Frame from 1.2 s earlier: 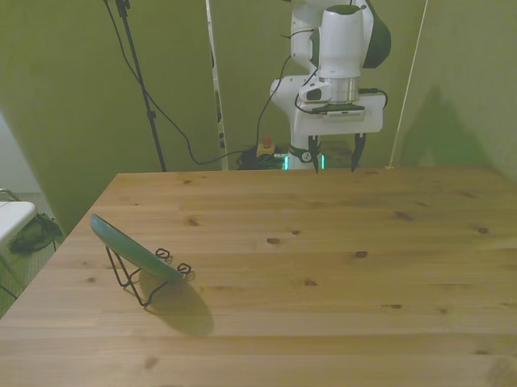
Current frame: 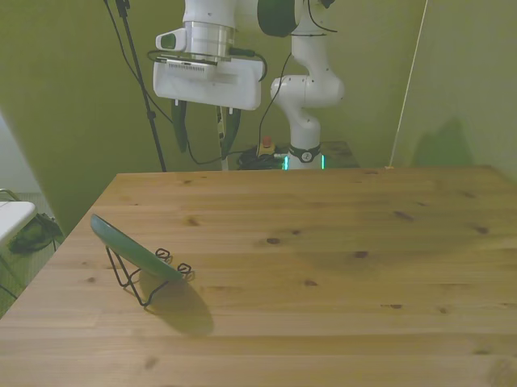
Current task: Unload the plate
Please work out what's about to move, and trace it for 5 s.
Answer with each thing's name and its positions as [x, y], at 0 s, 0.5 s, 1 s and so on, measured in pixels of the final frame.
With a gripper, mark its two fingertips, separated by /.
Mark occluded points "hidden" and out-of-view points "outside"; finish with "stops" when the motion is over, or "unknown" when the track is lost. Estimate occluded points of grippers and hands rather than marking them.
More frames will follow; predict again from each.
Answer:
green plate: [136, 248] [136, 248] [136, 248] [136, 248] [136, 248] [136, 248] [136, 248] [136, 248] [134, 251] [134, 250] [204, 197]
gripper: [183, 149]/[219, 156] [141, 135]/[179, 138] [65, 139]/[111, 152] [53, 175]/[104, 189] [68, 203]/[118, 215] [61, 206]/[111, 218] [59, 216]/[109, 227] [72, 222]/[107, 230] [83, 228]/[102, 232] [90, 223]/[91, 223] [120, 181]/[120, 181]

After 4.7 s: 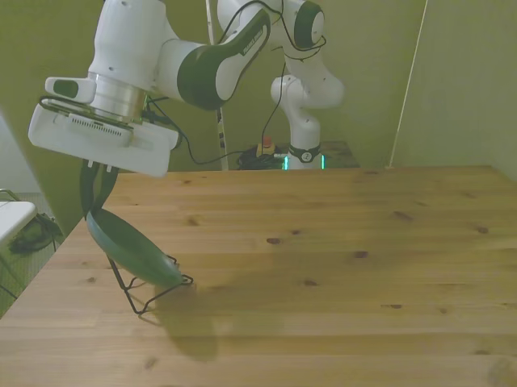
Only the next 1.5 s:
green plate: [134, 248] [250, 162] [273, 204] [296, 245]
gripper: [92, 214]/[92, 215] [176, 150]/[176, 150] [278, 181]/[278, 181] [266, 242]/[266, 242]

